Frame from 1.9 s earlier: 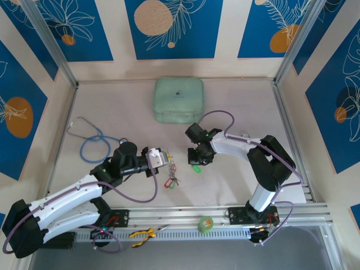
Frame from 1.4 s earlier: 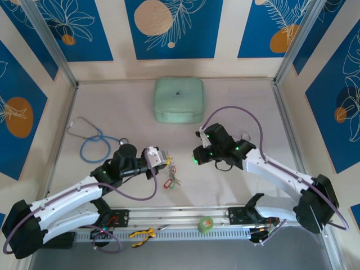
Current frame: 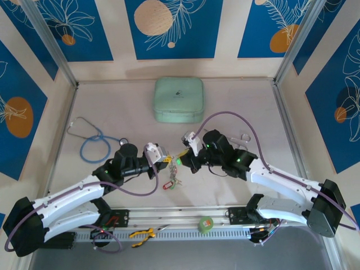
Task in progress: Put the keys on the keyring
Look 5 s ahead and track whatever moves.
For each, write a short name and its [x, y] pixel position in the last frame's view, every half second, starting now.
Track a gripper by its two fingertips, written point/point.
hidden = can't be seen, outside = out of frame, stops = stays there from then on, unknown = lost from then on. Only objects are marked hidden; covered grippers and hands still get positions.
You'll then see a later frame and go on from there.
robot's right gripper: [179, 157]/[179, 157] [177, 160]/[177, 160] [177, 158]/[177, 158] [178, 157]/[178, 157] [183, 155]/[189, 149] [181, 163]/[184, 155] [176, 167]/[179, 157] [176, 164]/[177, 158] [178, 164]/[178, 164] [178, 162]/[178, 162] [182, 165]/[182, 165]

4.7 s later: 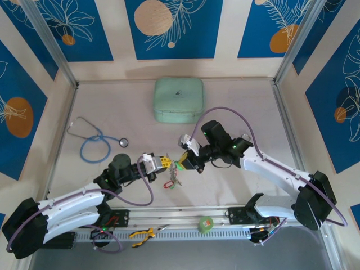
key with green tag: [179, 165] [184, 167] [189, 168] [193, 169] [195, 168] [196, 168] [196, 168] [196, 168] [196, 168] [193, 164] [184, 164]
robot's right gripper: [180, 163]/[180, 163] [183, 164]/[183, 164] [188, 163]/[188, 163] [198, 165]/[204, 164] [198, 164]/[205, 162] [196, 163]/[202, 162] [197, 163]/[199, 162] [198, 161]/[198, 161] [198, 162]/[198, 162] [196, 158]/[196, 158] [184, 159]/[184, 159]

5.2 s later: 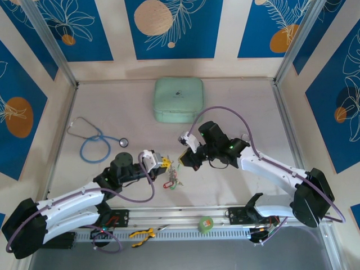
robot's right gripper: [180, 160]/[180, 160] [178, 160]/[178, 160] [178, 161]/[178, 161] [177, 160]/[177, 160] [176, 159]/[176, 159] [176, 159]/[176, 159] [175, 158]/[175, 158] [176, 155]/[176, 155] [176, 156]/[176, 155] [181, 155]/[184, 149] [178, 163]/[179, 157]

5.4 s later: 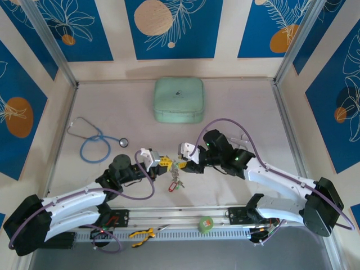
key with green tag: [178, 166] [177, 166] [176, 166] [176, 165] [176, 162] [176, 162] [176, 163] [177, 164] [177, 166] [176, 172] [176, 179]
robot's right gripper: [179, 165]/[180, 158] [178, 162]/[178, 161] [177, 163]/[177, 163] [177, 170]/[177, 165] [180, 160]/[180, 155] [180, 157]/[181, 153] [178, 161]/[178, 158] [177, 162]/[177, 160] [177, 160]/[177, 160] [180, 160]/[180, 160] [178, 164]/[178, 164]

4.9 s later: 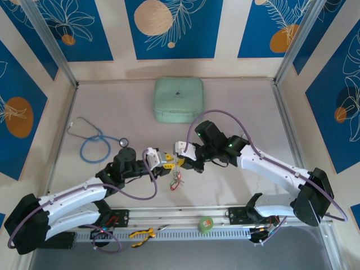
key with green tag: [176, 177] [174, 182] [174, 182] [173, 183] stops

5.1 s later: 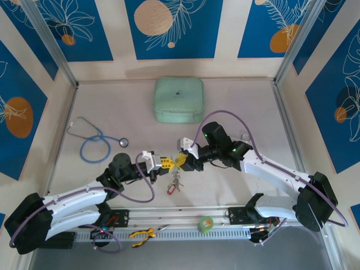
robot's right gripper: [177, 165]/[177, 161] [177, 164]/[177, 163] [179, 165]/[179, 164] [177, 166]/[177, 166] [180, 166]/[181, 158] [178, 169]/[178, 163] [179, 168]/[179, 168] [181, 166]/[182, 160] [178, 164]/[179, 160] [177, 164]/[177, 164] [179, 164]/[179, 164]

